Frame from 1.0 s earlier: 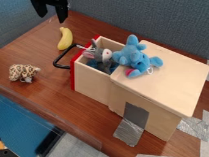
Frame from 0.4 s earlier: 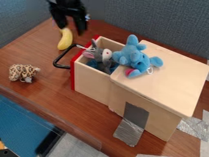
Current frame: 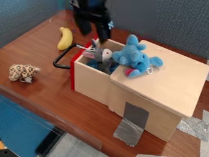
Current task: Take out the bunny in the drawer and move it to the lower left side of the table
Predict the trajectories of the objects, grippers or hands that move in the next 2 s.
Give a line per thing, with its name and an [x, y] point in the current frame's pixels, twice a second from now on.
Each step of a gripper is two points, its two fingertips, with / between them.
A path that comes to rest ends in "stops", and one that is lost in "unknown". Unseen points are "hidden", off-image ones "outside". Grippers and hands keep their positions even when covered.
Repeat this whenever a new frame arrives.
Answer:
gray plush bunny: [101, 58] [101, 58] [100, 59] [91, 45] [77, 23]
black robot gripper: [85, 35]/[103, 44] [86, 48]/[101, 57] [83, 54]/[92, 60] [77, 40]/[81, 43] [64, 16]/[68, 18]

